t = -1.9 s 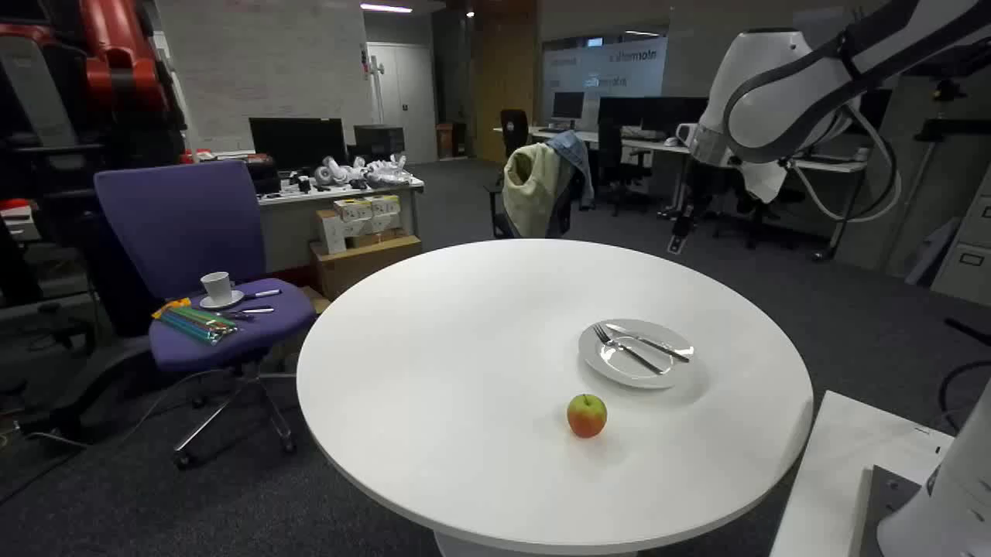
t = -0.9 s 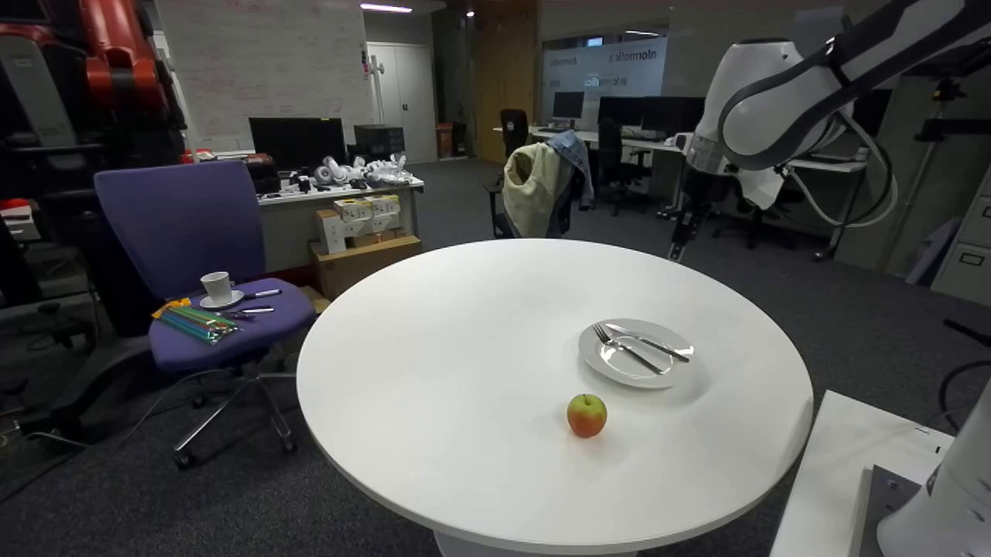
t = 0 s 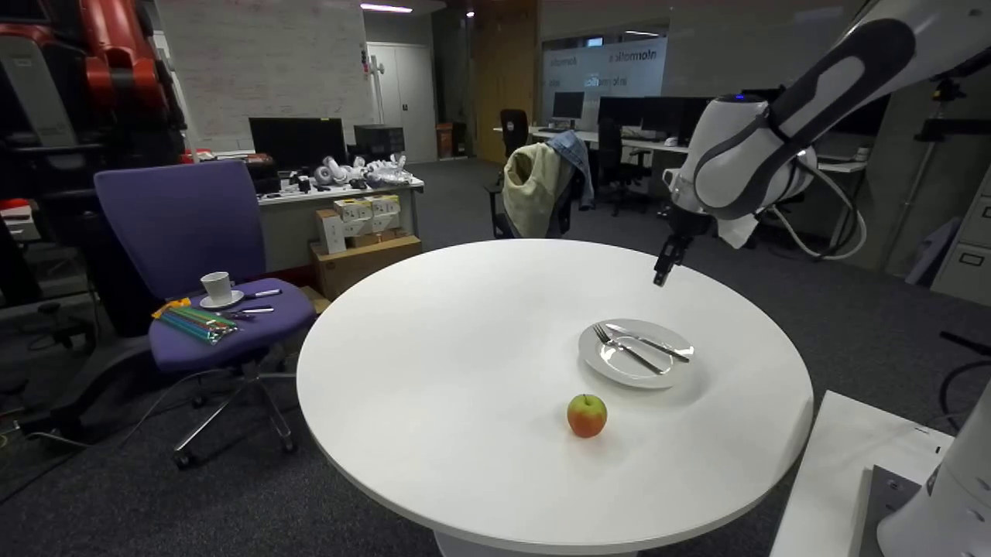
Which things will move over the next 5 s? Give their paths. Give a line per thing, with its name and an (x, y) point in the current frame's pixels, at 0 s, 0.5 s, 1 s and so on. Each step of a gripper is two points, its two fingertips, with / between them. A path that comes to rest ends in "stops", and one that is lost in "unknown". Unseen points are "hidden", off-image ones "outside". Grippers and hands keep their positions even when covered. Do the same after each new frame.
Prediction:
gripper: (674, 264)/(658, 284) (664, 280)/(640, 292) (662, 280)/(638, 292) (667, 295)/(642, 306) (666, 314)/(639, 324) (655, 324)/(628, 334) (644, 328)/(618, 337) (637, 334)/(613, 343) (638, 343)/(616, 351) stops

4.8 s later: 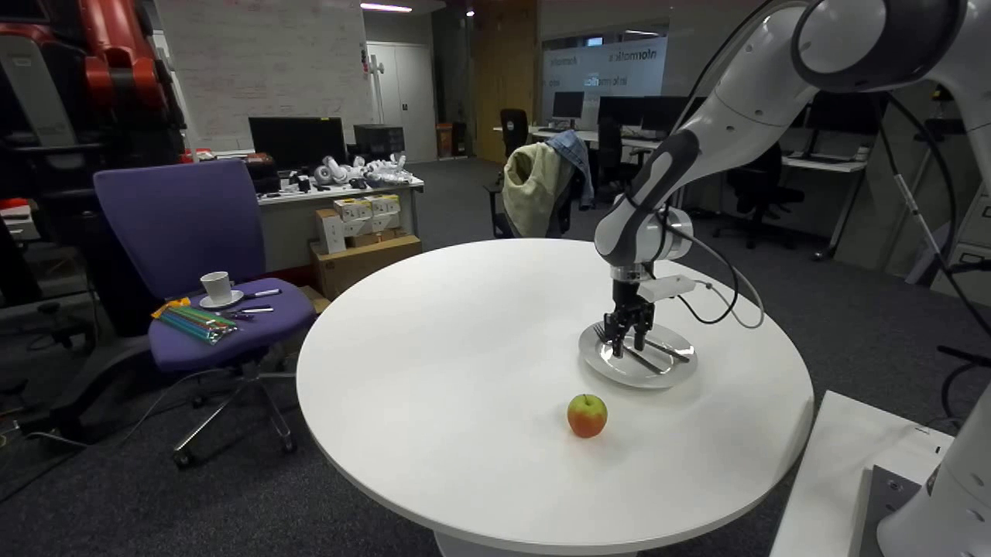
metal fork: (624, 348) (624, 348) (624, 348) (624, 348) (624, 348) (624, 348) (625, 346) (625, 345) (620, 342) (612, 337) (601, 336)
gripper: (639, 349)/(620, 357) (640, 350)/(623, 356) (638, 352)/(628, 356) (639, 352)/(628, 356) (639, 352)/(630, 356) (638, 353)/(633, 355) (638, 353)/(634, 354) (638, 351)/(635, 352) (633, 346)/(629, 348) (623, 340)/(619, 342) (614, 340)/(611, 342)

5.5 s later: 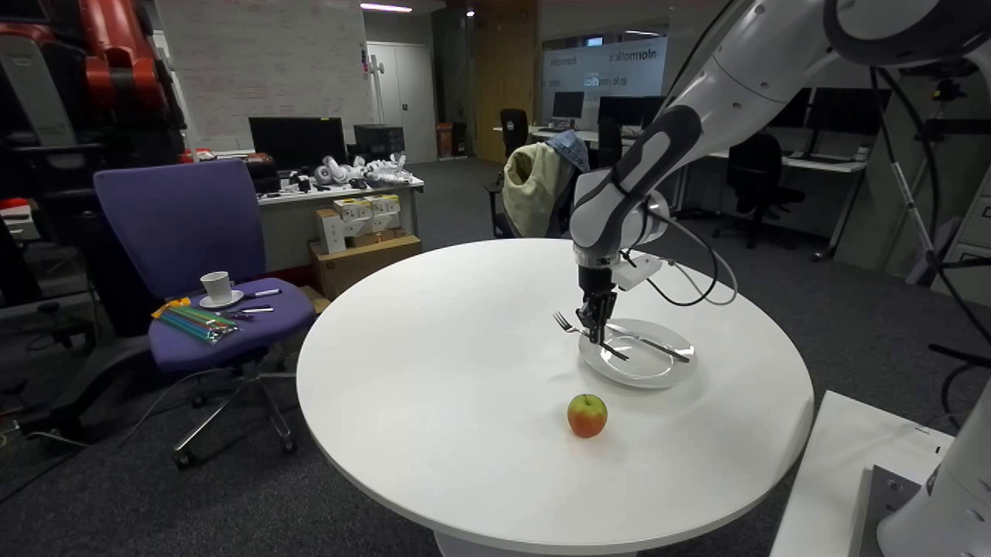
metal fork: (590, 337) (578, 345) (571, 351) (570, 358) (576, 364) (582, 370) (587, 376) (590, 378) stops
gripper: (599, 340)/(596, 343) (588, 349)/(585, 352) (582, 356)/(579, 359) (580, 361)/(576, 364) (585, 367)/(581, 370) (594, 378)/(591, 380) (597, 379)/(593, 382) (600, 380)/(597, 383) stops

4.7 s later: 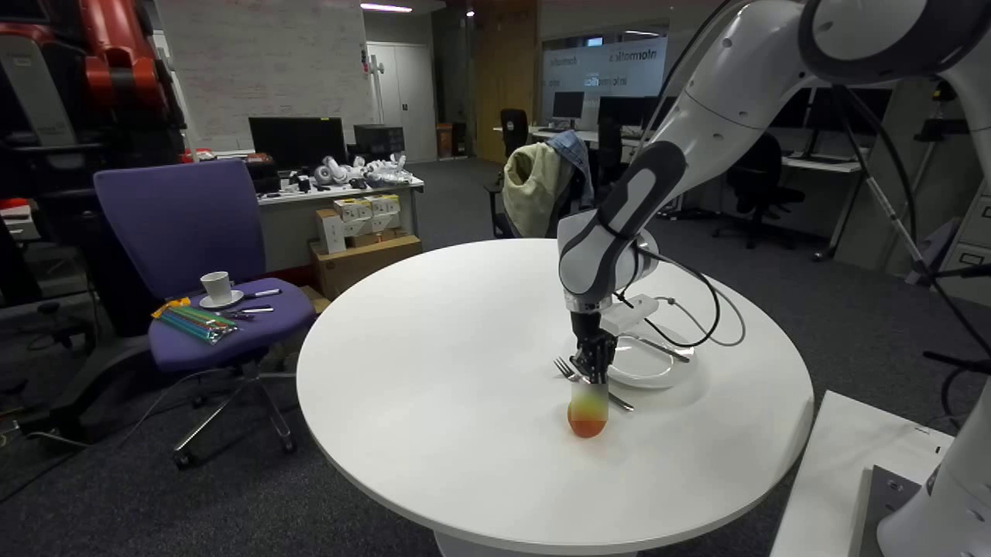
gripper: (602, 388)/(598, 391) (604, 385)/(596, 392) (602, 384)/(594, 390) (599, 379)/(592, 385) (603, 363)/(596, 368) (621, 348)/(614, 353) (651, 337)/(644, 342) (661, 335)/(653, 342) stops

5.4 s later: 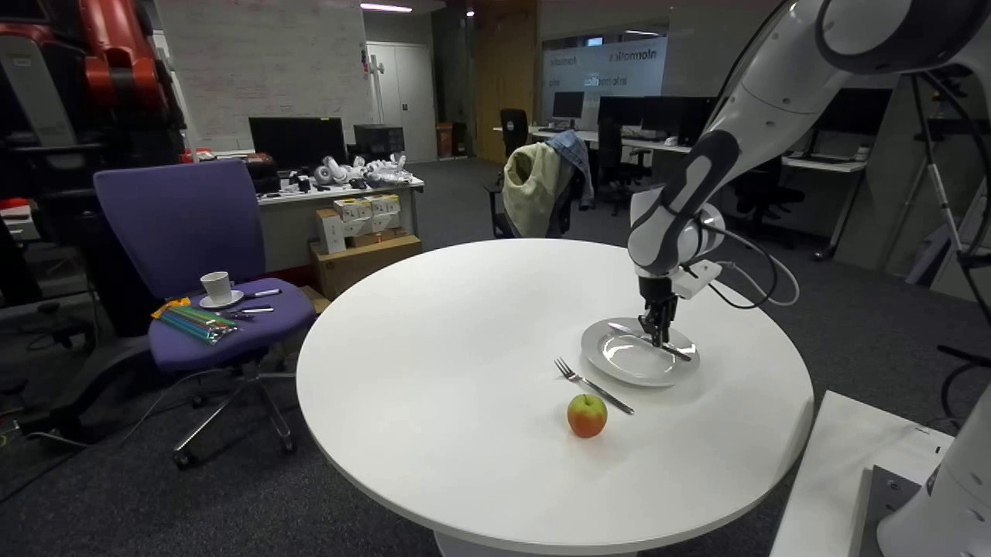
metal table knife: (650, 340) (650, 340) (649, 340) (652, 338) (656, 335) (663, 326) (674, 318) (682, 315) (684, 316) (681, 320) (678, 324)
gripper: (664, 341)/(658, 346) (664, 344)/(658, 349) (664, 349)/(660, 352) (663, 349)/(661, 351) (668, 343)/(666, 345) (676, 335)/(674, 337) (686, 325)/(683, 327) (696, 322)/(693, 324) (700, 326)/(697, 328) (696, 332)/(693, 334) (692, 331)/(690, 334)

